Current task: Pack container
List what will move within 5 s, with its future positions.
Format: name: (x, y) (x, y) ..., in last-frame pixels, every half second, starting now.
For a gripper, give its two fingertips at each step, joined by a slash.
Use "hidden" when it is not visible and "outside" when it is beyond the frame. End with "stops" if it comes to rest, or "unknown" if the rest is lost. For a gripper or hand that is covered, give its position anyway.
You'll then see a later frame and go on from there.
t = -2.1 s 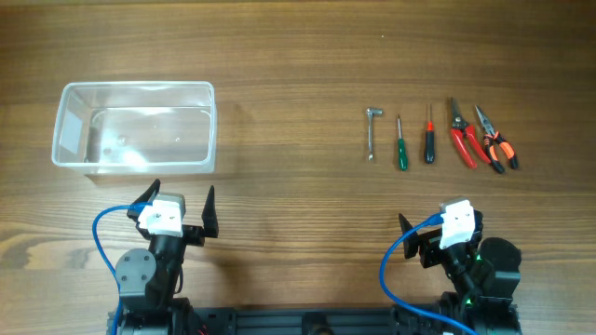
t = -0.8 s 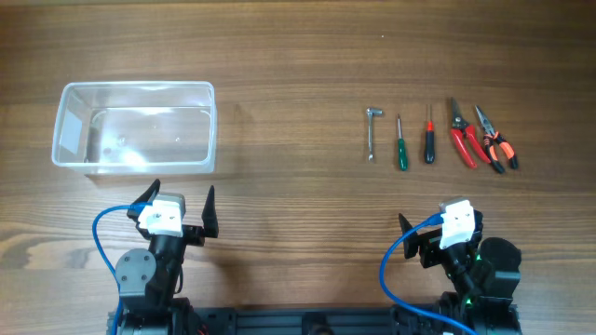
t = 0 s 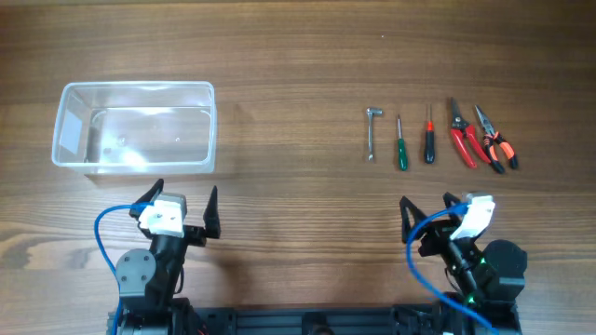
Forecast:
clear plastic container: (135, 128) (135, 128) (135, 128) (135, 128) (135, 128) (139, 127) (157, 123) (227, 112) (266, 121) (263, 122) (260, 127)
robot's left gripper: (163, 180)/(213, 188) (158, 166)/(205, 171) (154, 85)/(200, 75) (188, 98)/(229, 85) (209, 130)/(249, 131) (217, 142)/(236, 143) (224, 142)/(224, 142) (317, 128)/(317, 128) (345, 143)/(345, 143) (341, 139)/(341, 139) (336, 144)/(341, 144)
robot's right gripper: (403, 199)/(442, 195) (418, 175)/(459, 175) (428, 92)/(471, 106) (487, 98)/(523, 127) (499, 101)/(537, 130) (502, 97)/(539, 126) (503, 95)/(540, 124) (509, 83)/(547, 111) (514, 74)/(552, 102) stops

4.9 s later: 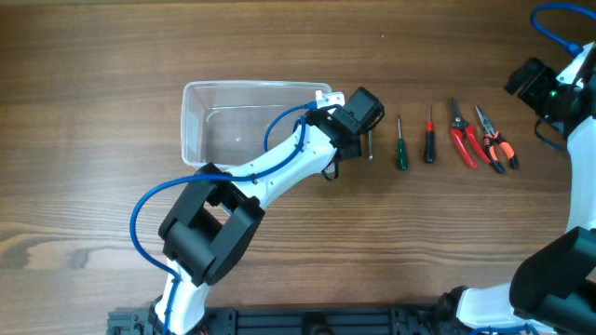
orange and black pliers: (496, 140) (496, 140) (496, 140) (496, 140) (495, 140) (495, 128) (503, 96) (349, 88) (265, 115) (248, 123) (250, 133)
robot's left gripper: (336, 144)/(337, 143) (335, 151)/(360, 145) (271, 56)/(317, 44) (101, 49)/(149, 14) (99, 49)/(146, 14) (99, 49)/(146, 14) (99, 49)/(146, 14) (99, 50)/(146, 14) (62, 65)/(109, 26) outside outside
robot's right gripper: (513, 76)/(551, 104) (513, 76)/(551, 104) (513, 83)/(560, 100) (505, 130)/(537, 123) (503, 148)/(527, 143) (498, 151)/(505, 150) (508, 128)/(511, 129) (340, 94)/(343, 92) (267, 127)/(269, 124) (263, 128)/(264, 125) (260, 123)/(261, 106)

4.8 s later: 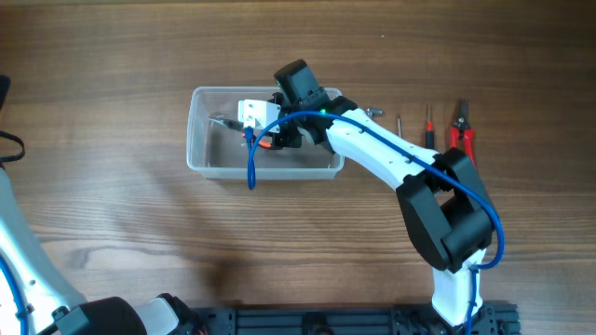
red-handled snips: (462, 136) (462, 136) (462, 136) (461, 137) (458, 138) (463, 53) (380, 93) (296, 132) stops
robot's right gripper: (262, 128)/(262, 120) (308, 59)/(327, 39) (460, 117)/(487, 124) (443, 145)/(457, 149) (448, 145)/(451, 146) (442, 38)/(445, 38) (278, 128)/(278, 124) (309, 141)/(310, 125) (441, 29)/(483, 11) (429, 117)/(449, 121) (420, 145)/(438, 147)

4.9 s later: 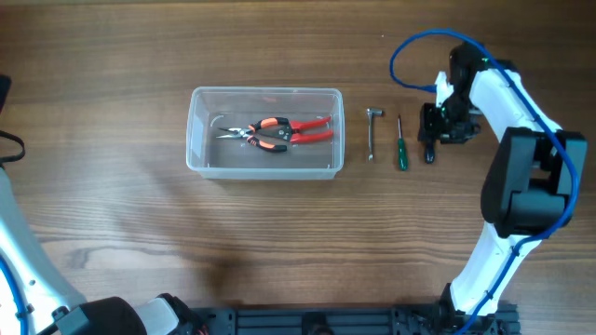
black and red screwdriver: (429, 136) (437, 117) (394, 121) (317, 138) (241, 156) stops
green screwdriver: (401, 144) (401, 144) (401, 144) (401, 144) (401, 144) hidden (401, 144) (402, 144) (410, 112) hidden hidden
robot's right gripper: (420, 139)/(439, 141) (428, 146)/(432, 146) (343, 12)/(348, 7) (272, 152)/(272, 148) (247, 162)/(246, 146) (348, 28)/(379, 2) (409, 128)/(427, 130) (398, 153)/(412, 152) (406, 153)/(409, 153) (318, 48)/(321, 44) (280, 166)/(280, 163)

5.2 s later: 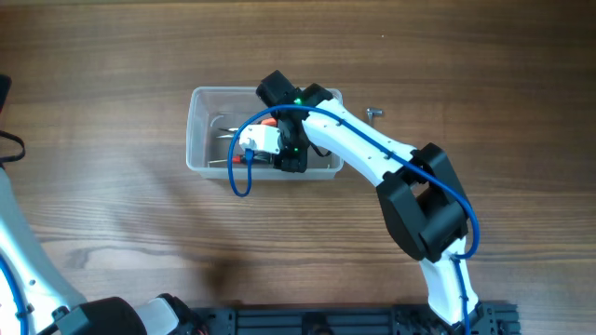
silver L-shaped socket wrench: (372, 133) (372, 133) (372, 133) (372, 133) (372, 133) (372, 133) hidden hidden hidden (301, 163) (301, 163)
robot's right gripper: (280, 168)/(281, 159) (339, 59)/(358, 35) (397, 127)/(413, 130) (372, 132)/(389, 135) (364, 128)/(377, 130) (368, 134)/(375, 134) (377, 85)/(378, 85) (268, 136)/(268, 136) (278, 165)/(278, 165) (296, 170)/(296, 155) (294, 88)/(311, 58)

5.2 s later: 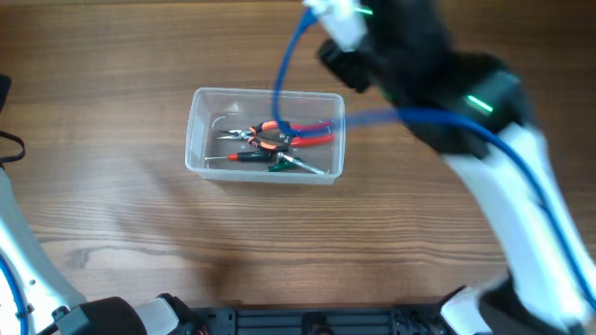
robot's left gripper: outside outside outside outside outside outside outside (34, 154)/(78, 114) (102, 201)/(137, 171) (114, 206)/(149, 178) (113, 205)/(150, 178)
robot's right gripper: (338, 36)/outside (459, 82)/(564, 29) (462, 132)/(549, 82) (442, 168)/(504, 156) (402, 198)/(447, 187) (405, 196)/(452, 184) stops

